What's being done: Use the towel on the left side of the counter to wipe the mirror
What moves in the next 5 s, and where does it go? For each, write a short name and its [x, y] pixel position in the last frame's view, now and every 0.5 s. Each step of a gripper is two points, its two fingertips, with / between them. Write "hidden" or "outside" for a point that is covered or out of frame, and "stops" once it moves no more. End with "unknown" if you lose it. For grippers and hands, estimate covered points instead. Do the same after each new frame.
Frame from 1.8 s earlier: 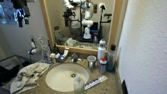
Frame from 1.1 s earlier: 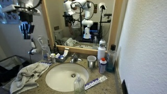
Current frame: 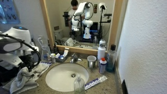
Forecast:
white towel: [27, 77] [27, 78] [28, 78] [28, 78] [29, 78] [43, 68] [55, 58] [59, 49] [57, 37] [54, 22] [56, 22]
small white-capped bottle: [53, 58] [53, 58] [53, 58] [53, 58] [53, 58] hidden hidden [58, 60] [69, 74] [69, 73] [68, 73]
gripper: [30, 71]/[23, 68] [28, 73]/[19, 69] [34, 76]/[25, 74] [32, 76]/[26, 75] [35, 72]/[34, 72] [45, 63]/[44, 63] [55, 56]/[53, 55] [58, 46]/[57, 46] [56, 35]/[54, 34] [51, 18]/[50, 18] [54, 18]/[53, 18]

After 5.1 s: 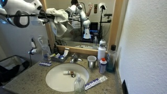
white towel: [57, 22] [59, 25] [57, 25] [59, 26] [67, 26] [59, 29] [49, 34] [51, 34] [53, 30] [53, 31] [52, 32]
gripper: [55, 18]/[54, 18] [57, 22]/[56, 22] [50, 22]/[48, 22] [56, 23]/[55, 23] [67, 23]/[65, 22] [58, 26]/[57, 26] [44, 32]/[43, 32] [49, 30]/[48, 30] [51, 26]/[50, 25] [53, 27]/[51, 27] [53, 32]/[52, 32]

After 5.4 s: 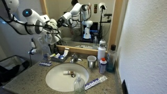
white towel: [51, 32] [50, 28] [51, 23] [55, 21] [57, 23] [60, 29] [62, 39] [63, 42] [62, 39] [59, 35] [56, 31]
gripper: [50, 29]/[49, 28] [49, 24]/[48, 23] [50, 18]/[48, 17] [56, 16]/[55, 16] [58, 17]/[56, 17] [61, 25]/[60, 25] [63, 36]/[62, 35] [63, 39]/[62, 39] [63, 34]/[61, 34] [59, 24]/[58, 24] [57, 25]/[56, 25]

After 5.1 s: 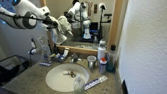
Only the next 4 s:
white towel: [56, 30] [44, 37] [31, 43] [18, 53] [12, 70] [14, 78] [16, 81] [20, 81] [20, 81]
gripper: [57, 26]/[55, 26] [47, 32]/[45, 32] [34, 36]/[32, 35] [22, 44]/[20, 43] [14, 61]/[12, 60] [17, 70]/[15, 69] [20, 73]/[17, 73] [28, 69]/[19, 67] [34, 53]/[24, 50]

